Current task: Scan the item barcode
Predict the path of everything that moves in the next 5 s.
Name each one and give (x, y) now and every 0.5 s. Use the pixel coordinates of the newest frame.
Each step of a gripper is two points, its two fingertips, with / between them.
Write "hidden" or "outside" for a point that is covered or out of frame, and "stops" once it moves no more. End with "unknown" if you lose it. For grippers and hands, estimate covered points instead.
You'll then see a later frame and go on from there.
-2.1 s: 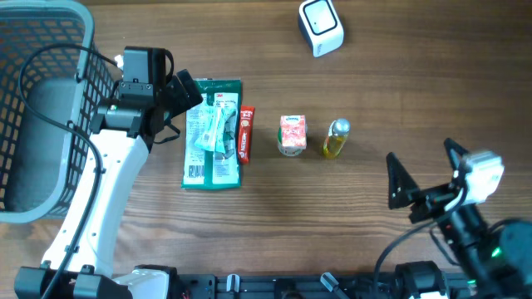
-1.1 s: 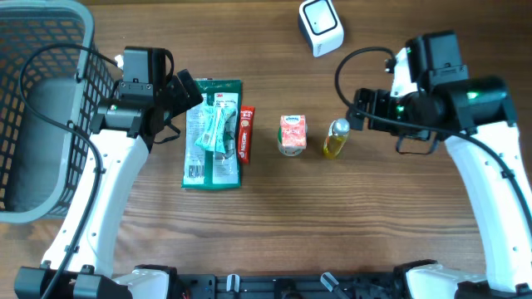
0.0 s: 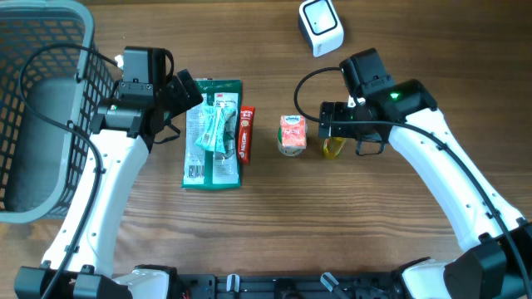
yellow bottle with silver cap: (336, 139) (336, 139) (336, 139) (338, 138) (338, 138) (338, 138) (337, 138) (337, 139) (332, 136) (323, 131) (308, 136)
robot's right gripper: (324, 126)/(366, 129) (321, 130)/(360, 135) (329, 131)/(350, 133) (322, 130)/(359, 128) (318, 124)/(359, 126) (325, 131)/(359, 132) (325, 129)/(354, 130) (327, 133)/(351, 134) (331, 133)/(347, 134) (343, 118)/(356, 121) (313, 128)/(320, 128)

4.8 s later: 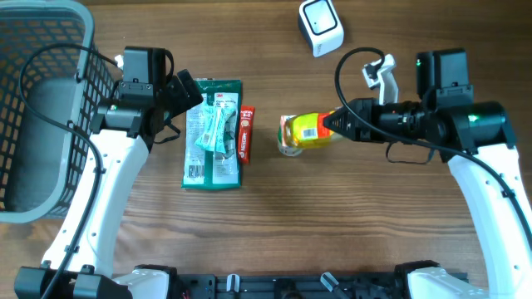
yellow bottle with silver cap: (318, 129) (299, 144) (288, 154) (278, 164) (284, 159) (322, 122) (367, 47) (350, 30) (333, 13) (334, 5) hidden
robot's right gripper: (324, 122)/(334, 123) (310, 135)/(315, 136) (304, 142)/(308, 141) (287, 155)/(291, 153) (287, 155)/(292, 152) (336, 116)/(349, 118) (361, 30)/(380, 27) (317, 6)/outside (313, 3)/outside (324, 5)/outside (440, 37)/(461, 40)

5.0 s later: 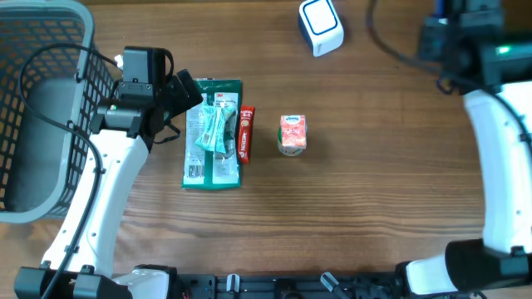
yellow bottle with silver cap: hidden (435, 111) (427, 123) stops
robot's right gripper: (440, 37)/(461, 40) (431, 104)/(447, 109) (421, 113)/(442, 121) (415, 102)/(451, 115) (331, 81)/(368, 85) (287, 129)/(315, 127) (295, 124)/(311, 125) (289, 134)/(302, 135) (291, 135)/(299, 135) (293, 125)/(309, 126) (298, 134)/(310, 135)

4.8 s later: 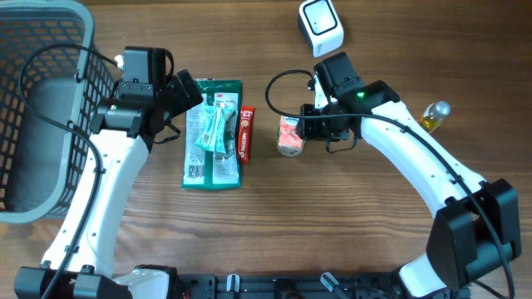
small pink tissue pack: (291, 133) (291, 133) (291, 133) (291, 133) (291, 133) (291, 133) (297, 132) (323, 143) (332, 149) stops
robot's right gripper: (297, 131)/(310, 132) (298, 132)/(307, 133) (294, 129)/(307, 131) (289, 128)/(310, 132) (294, 131)/(307, 133) (297, 133)/(303, 135) (310, 129)/(311, 129) (309, 130)/(326, 134) (330, 141)/(344, 144) (340, 151)/(351, 155) (339, 147)/(348, 151)

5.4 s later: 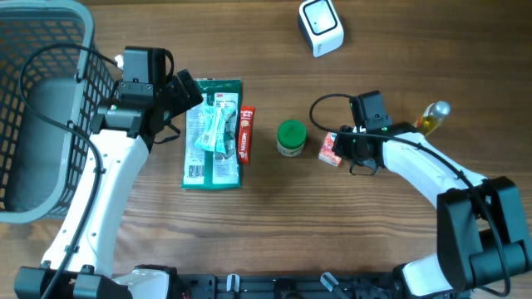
small pink tissue pack: (332, 149) (337, 154) hidden (342, 153) (338, 155) (338, 157) hidden (334, 160) stops
robot's right gripper: (339, 148)/(346, 151) (354, 142)/(354, 142) (359, 148)/(360, 148) (336, 156)/(337, 155) (335, 157)/(336, 156) (327, 156)/(339, 146) (323, 150)/(352, 139) (321, 162)/(345, 154) (319, 160)/(341, 153) (339, 142)/(358, 141) (349, 154)/(349, 154)

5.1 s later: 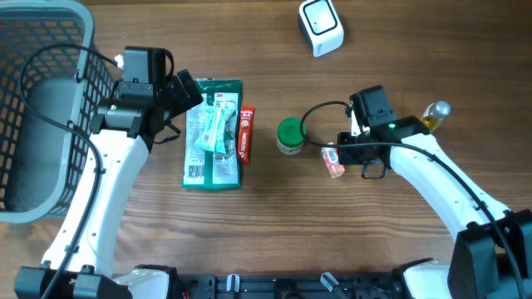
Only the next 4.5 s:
small jar with green lid: (291, 136) (291, 136) (291, 136) (291, 136) (291, 136) (291, 136) (289, 130) (287, 123) stops
robot's right gripper: (348, 152)/(348, 152) (342, 156)/(343, 156) (322, 99)/(355, 100) (291, 78)/(334, 82) (261, 118)/(299, 134) (278, 128)/(302, 147) (281, 129)/(304, 140) (270, 127)/(303, 110) (275, 123)/(303, 119) (272, 129)/(307, 115)

